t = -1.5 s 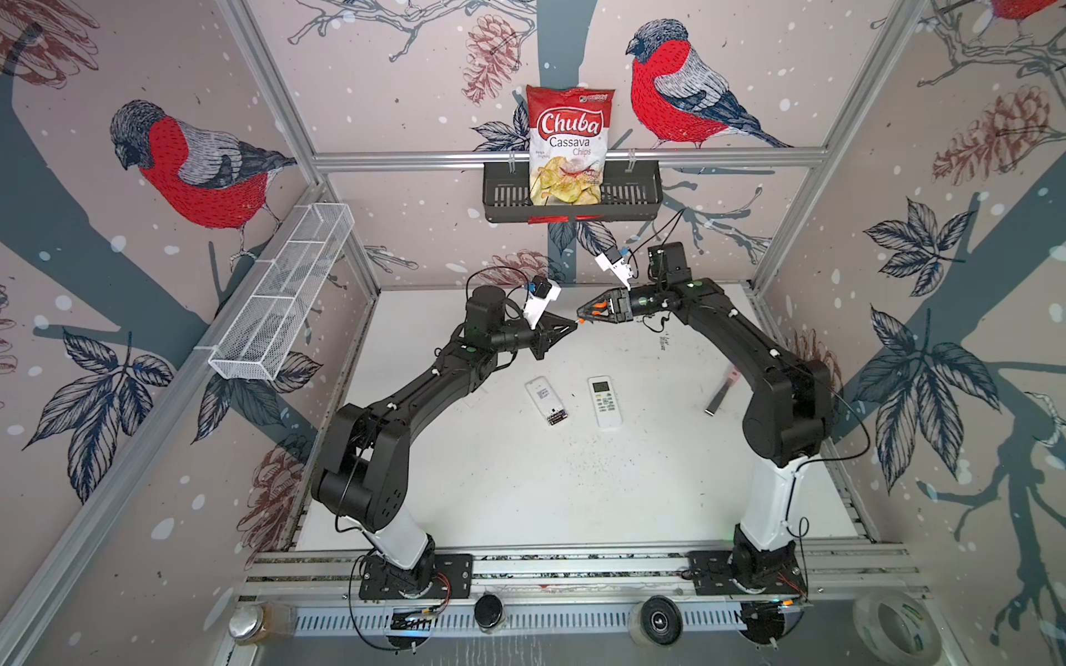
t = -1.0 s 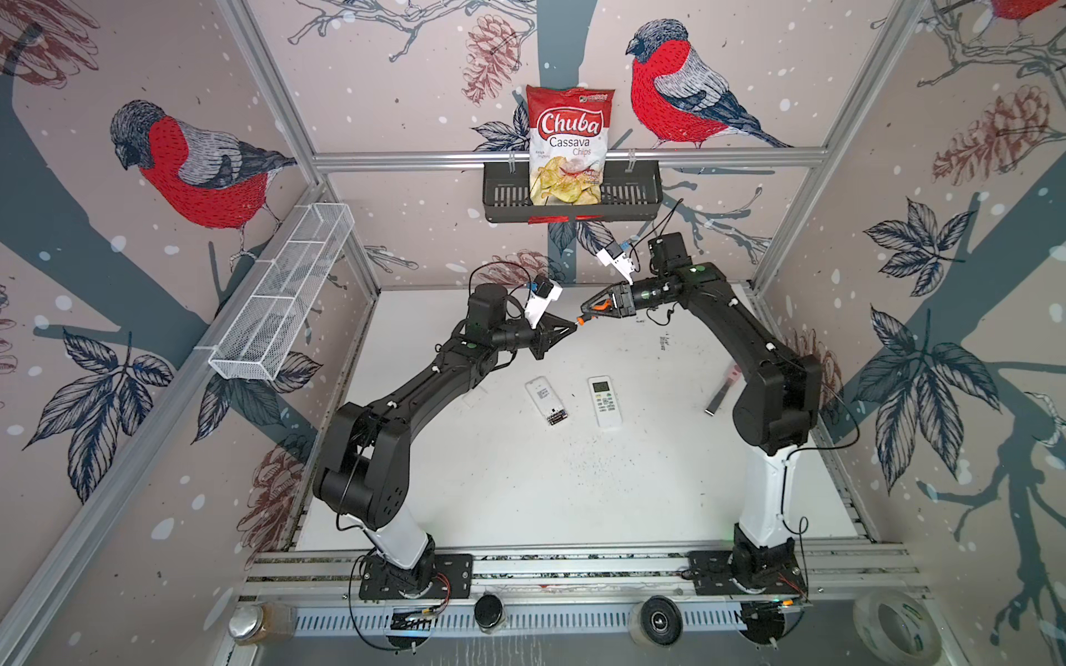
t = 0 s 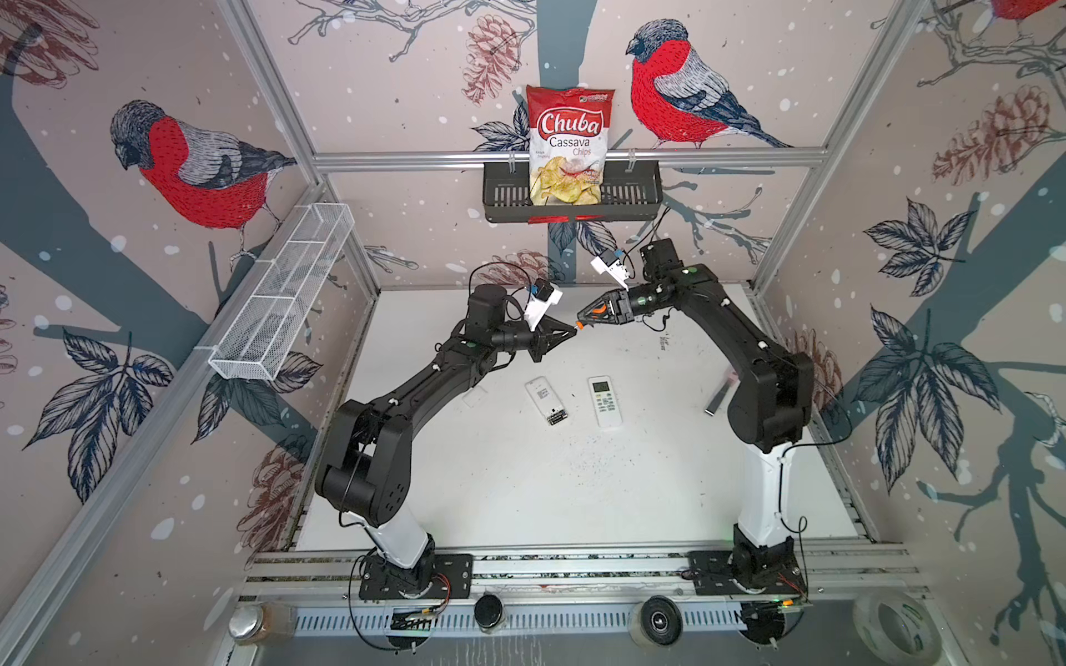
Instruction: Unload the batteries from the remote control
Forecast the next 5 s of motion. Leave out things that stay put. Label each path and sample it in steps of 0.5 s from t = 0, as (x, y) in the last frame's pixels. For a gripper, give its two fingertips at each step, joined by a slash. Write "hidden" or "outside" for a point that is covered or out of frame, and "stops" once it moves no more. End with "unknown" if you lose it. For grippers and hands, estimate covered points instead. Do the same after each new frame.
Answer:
orange and black screwdriver: (583, 323) (594, 312) (605, 301) (612, 346) (614, 380) (620, 394) (625, 393) (619, 401) (612, 408) (601, 410) (590, 408)
robot's left gripper: (575, 330)/(576, 331) (555, 314)/(578, 338) (522, 316)/(555, 324) (502, 354)/(538, 352) (515, 373)/(544, 377) (530, 370)/(552, 379) (540, 385)/(556, 395) stops
robot's right gripper: (577, 318)/(577, 317) (587, 309)/(588, 309) (607, 295)/(610, 295) (613, 341)/(618, 341) (612, 376)/(618, 376) (619, 391)/(625, 391) (622, 387)/(628, 387) (621, 392)/(627, 391) (612, 404)/(618, 403) (601, 407)/(607, 406) (585, 401)/(591, 401)

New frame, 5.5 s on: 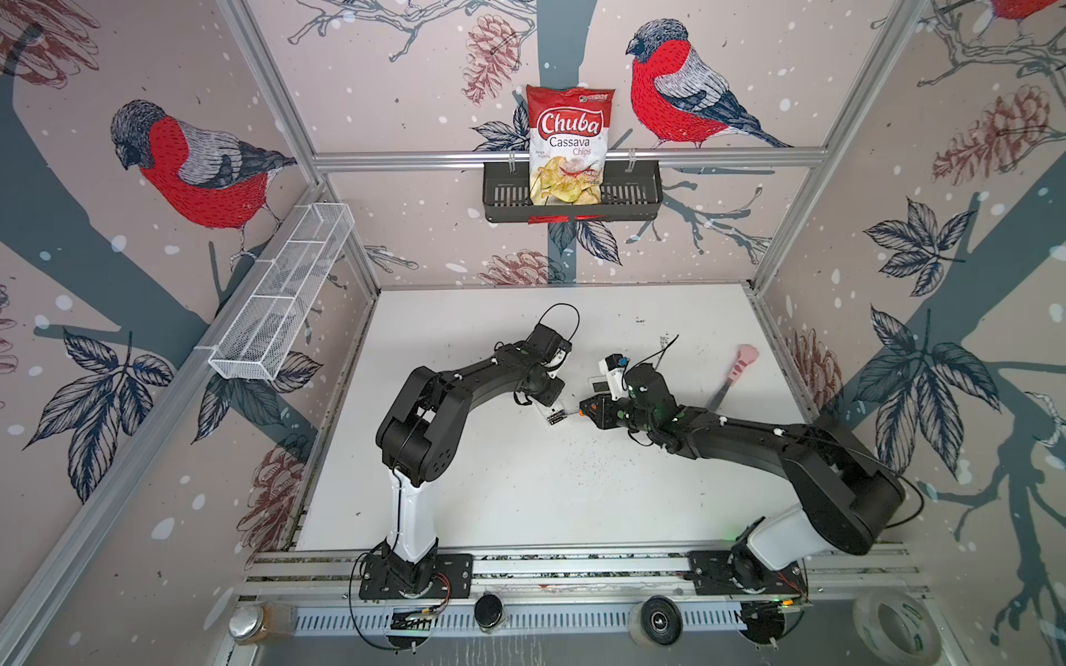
small dark battery: (555, 415) (555, 415) (555, 415) (555, 415) (555, 414) (555, 413) hidden (588, 393) stops

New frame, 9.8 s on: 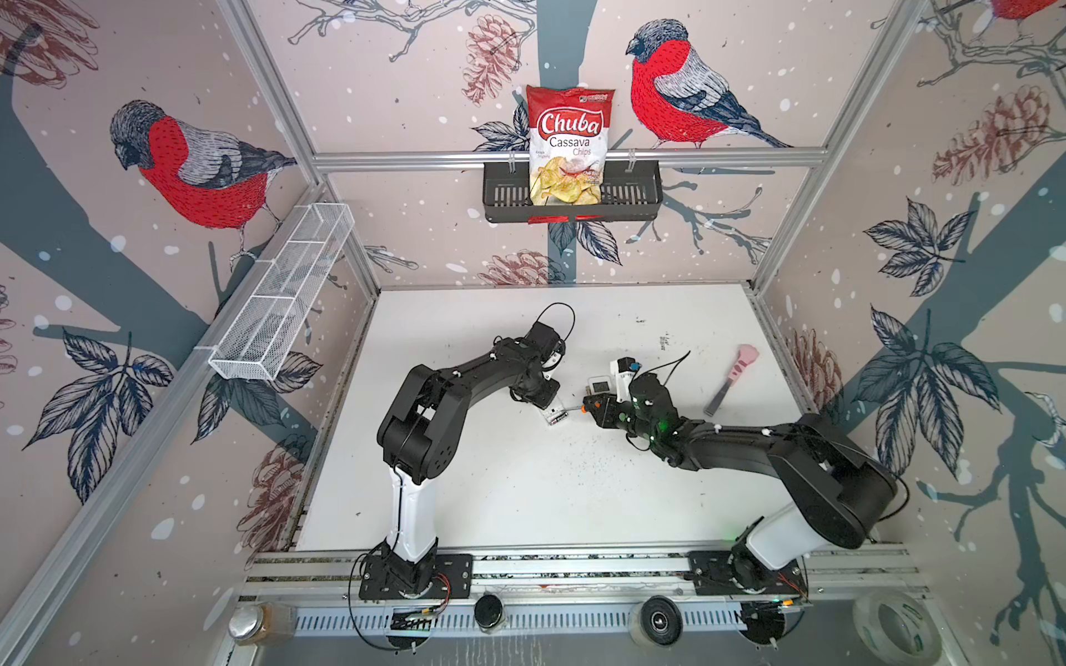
orange and black screwdriver: (586, 408) (586, 413) (586, 415) (600, 397) (643, 376) (647, 384) (645, 389) (641, 388) (639, 386) stops
robot's left gripper: (535, 399)/(548, 407) (535, 399)/(548, 407) (535, 399)/(548, 407) (531, 390)/(555, 402) (531, 376)/(564, 391) (547, 371)/(580, 388) (557, 371)/(591, 388) (560, 378)/(593, 395) (565, 377)/(598, 394) (582, 381)/(614, 397) (585, 387)/(611, 394)
robot's right gripper: (584, 400)/(590, 400) (583, 407)/(588, 407) (582, 407)/(588, 408) (598, 391)/(604, 392) (643, 370)/(649, 372) (658, 377)/(662, 381) (646, 382)/(650, 388) (645, 382)/(655, 392) (643, 378)/(660, 387) (650, 383)/(673, 392) (660, 380)/(683, 390)

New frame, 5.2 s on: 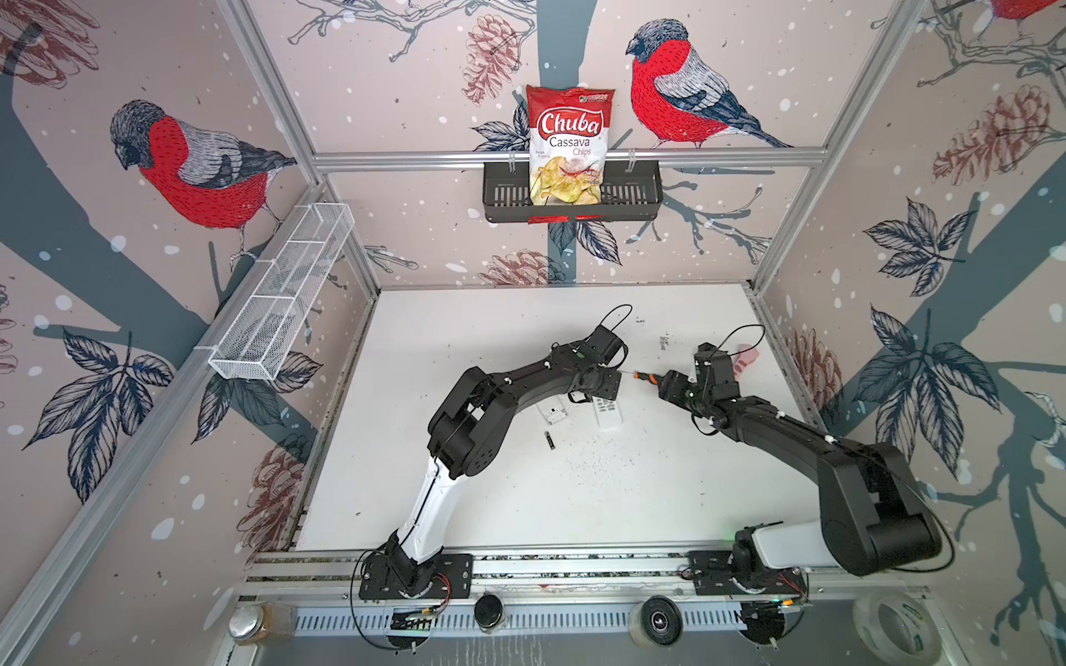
orange and black screwdriver: (643, 376) (642, 368) (640, 361) (638, 356) (638, 356) (638, 355) (638, 351) stops
white remote with display: (606, 403) (602, 403) (600, 403) (600, 403) (600, 403) (600, 403) (600, 403) (599, 403) (598, 402) (595, 388) (571, 368)
robot's left gripper: (588, 382)/(614, 388) (591, 377)/(618, 382) (581, 374)/(611, 379) (582, 375)/(612, 381) (579, 381)/(609, 387) (584, 380)/(610, 384) (590, 381)/(614, 386) (595, 382)/(616, 386) (594, 383)/(615, 387) (591, 368)/(611, 371) (571, 341)/(589, 340)
robot's right gripper: (659, 382)/(682, 392) (652, 355)/(673, 365) (638, 343)/(654, 351) (631, 347)/(646, 354) (633, 348)/(647, 355) (634, 346)/(648, 353) (636, 343)/(651, 349) (637, 339)/(653, 346) (642, 339)/(657, 347) (649, 343)/(662, 352) (635, 345)/(644, 349)

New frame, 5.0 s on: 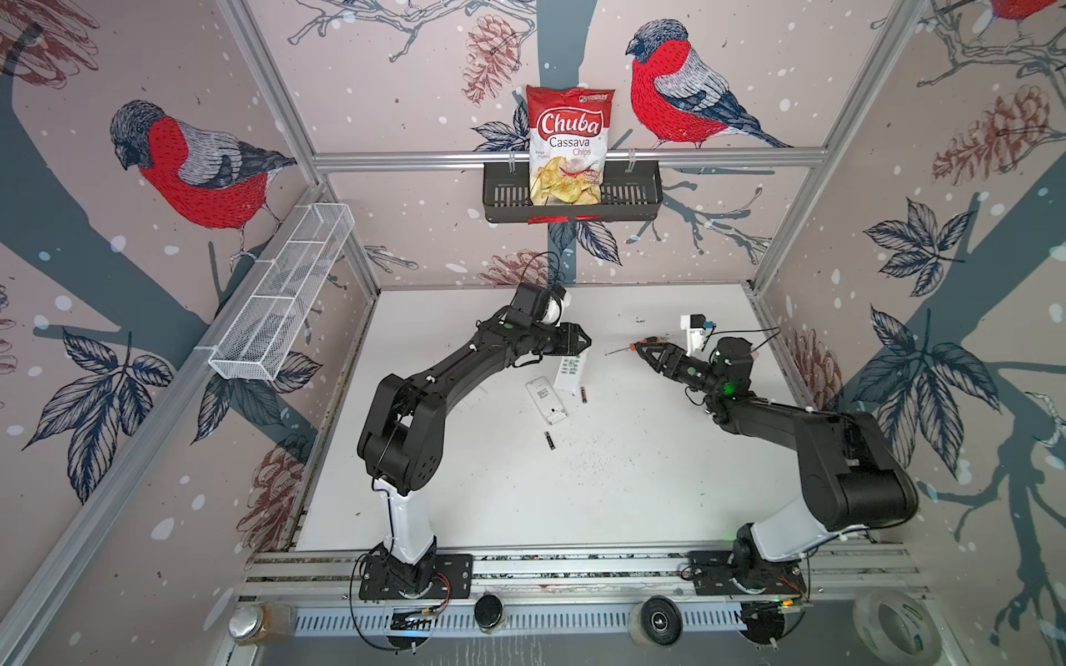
white remote with display: (571, 370) (571, 357) (580, 350) (588, 345) (588, 341) (588, 339) (587, 338) (590, 332) (606, 318) (619, 320) (626, 328)
robot's left gripper: (572, 342)/(590, 342) (573, 331)/(586, 329) (585, 323)/(594, 321) (594, 321)/(598, 318) (595, 319)/(599, 316) (595, 316)/(597, 314) (593, 315)/(596, 313) (574, 308)/(587, 306) (537, 321)/(566, 325) (535, 351)/(570, 362) (556, 362)/(592, 372)
robot's right gripper: (637, 346)/(646, 350) (609, 348)/(615, 344) (592, 345)/(595, 339) (589, 338)/(590, 332) (586, 334)/(585, 330) (585, 332)/(584, 331) (584, 330)/(583, 329) (587, 326)/(586, 324) (605, 307)/(607, 311) (620, 305)/(625, 315) (632, 317)/(637, 330)

